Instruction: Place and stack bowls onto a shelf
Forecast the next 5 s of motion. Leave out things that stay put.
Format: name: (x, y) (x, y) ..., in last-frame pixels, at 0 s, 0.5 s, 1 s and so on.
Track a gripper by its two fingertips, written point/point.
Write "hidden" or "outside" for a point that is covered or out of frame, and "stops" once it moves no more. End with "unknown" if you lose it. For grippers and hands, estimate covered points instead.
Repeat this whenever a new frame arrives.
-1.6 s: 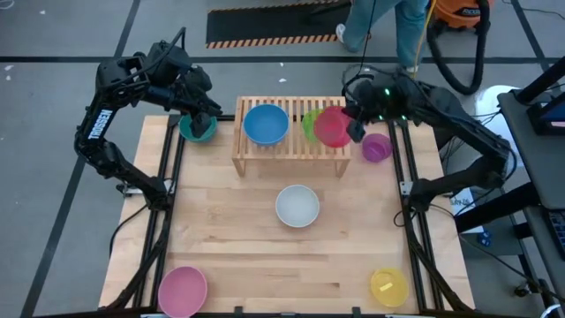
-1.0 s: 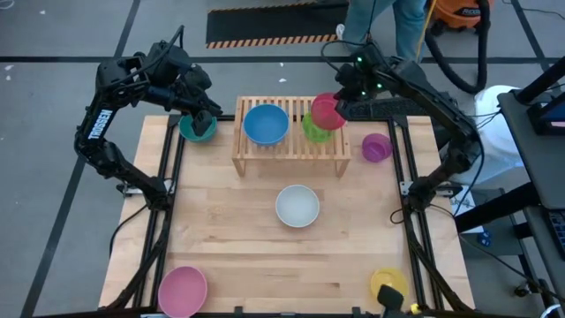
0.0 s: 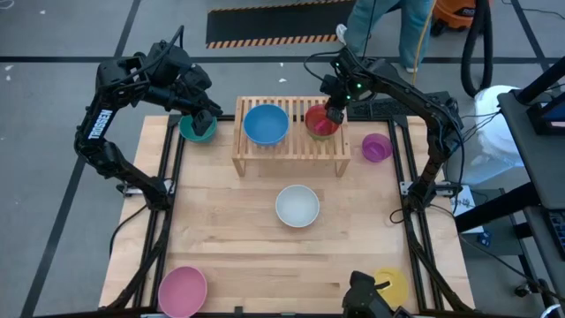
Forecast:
robot's left gripper: (220, 108)/(222, 112) (220, 108)/(222, 112) (220, 108)/(222, 112) (220, 108)/(222, 112) (220, 108)/(222, 112) (221, 108)/(222, 112) (221, 108)/(222, 112) (221, 108)/(222, 112) (225, 118)/(226, 123) (227, 131)/(228, 135) (228, 135)/(228, 140)
robot's right gripper: (325, 107)/(325, 107) (321, 113)/(322, 109) (335, 91)/(336, 84) (383, 122)/(384, 116) (377, 168)/(376, 163) (397, 221)/(396, 216) (376, 250)/(374, 246) (381, 270)/(379, 265) (382, 268)/(380, 263) (382, 277)/(379, 271) (384, 276)/(382, 271)

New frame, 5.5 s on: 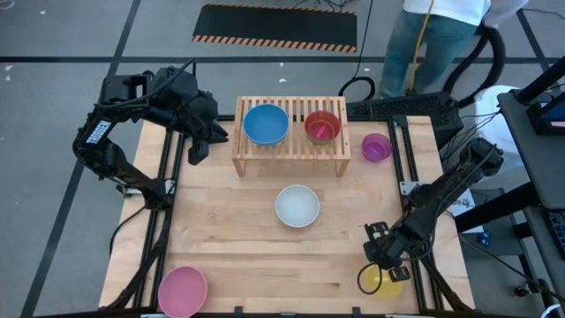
translucent yellow bowl: (385, 279) (384, 277) (374, 253) (364, 229) (350, 199) (337, 158) (332, 125) (331, 117) (328, 120) (326, 123) (321, 124)
robot's right gripper: (381, 265)/(379, 259) (383, 262)/(381, 258) (370, 259)/(370, 259) (365, 227)/(365, 227) (351, 185)/(351, 185) (337, 139)/(337, 139) (337, 112)/(337, 112) (335, 99)/(335, 99) (333, 105)/(333, 105) (328, 111)/(328, 111) (323, 109)/(323, 109)

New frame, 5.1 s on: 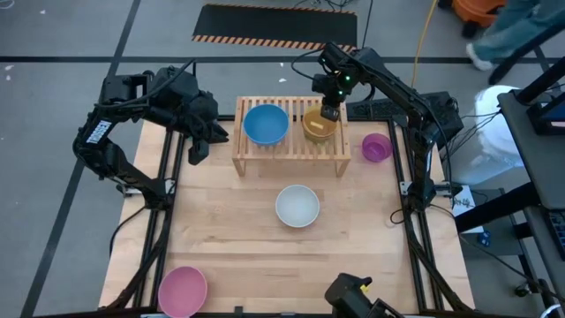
white bowl: (298, 206) (298, 206) (298, 206) (298, 206) (298, 206) (298, 206) (298, 206) (298, 206) (296, 204) (295, 194) (276, 165)
robot's left gripper: (228, 135)/(228, 140) (228, 135)/(228, 140) (228, 135)/(228, 140) (236, 159)/(235, 163) (264, 186)/(261, 190) (281, 203)/(279, 207) (283, 213)/(281, 217) (283, 220)/(281, 223) (288, 222)/(286, 225) (290, 215)/(290, 215) (275, 195)/(275, 195)
robot's right gripper: (322, 110)/(322, 109) (320, 112)/(321, 108) (332, 92)/(333, 85) (359, 83)/(361, 74) (365, 82)/(367, 74) (365, 83)/(367, 75) (377, 84)/(380, 75) (388, 84)/(390, 75) stops

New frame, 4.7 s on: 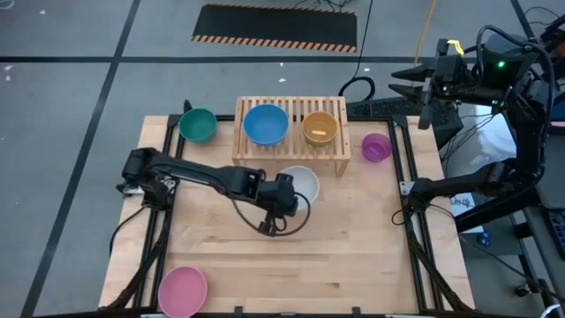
white bowl: (296, 188) (262, 150) (255, 112) (261, 104) (263, 109) (265, 114) stops
robot's left gripper: (292, 211)/(292, 211) (260, 176)/(260, 176) (255, 136)/(255, 136) (262, 125)/(262, 126) (264, 141)/(264, 141) (266, 139)/(266, 141) stops
robot's right gripper: (389, 84)/(391, 75) (389, 84)/(391, 75) (388, 89)/(391, 80) (380, 94)/(382, 86) stops

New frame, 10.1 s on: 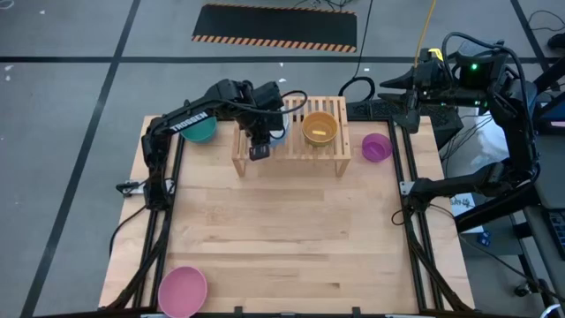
robot's left gripper: (269, 141)/(269, 143) (271, 143)/(272, 144) (270, 141)/(271, 143) (266, 135)/(266, 137) (266, 136)/(266, 138) (248, 136)/(248, 139) (222, 143)/(222, 146) stops
robot's right gripper: (378, 93)/(380, 85) (378, 93)/(380, 85) (378, 93)/(380, 85) (378, 93)/(380, 85) (382, 101)/(384, 92) (390, 115)/(392, 108) (381, 139)/(383, 133) (382, 153)/(385, 148) (372, 142)/(377, 140) (369, 131)/(374, 131) (369, 130)/(374, 132)

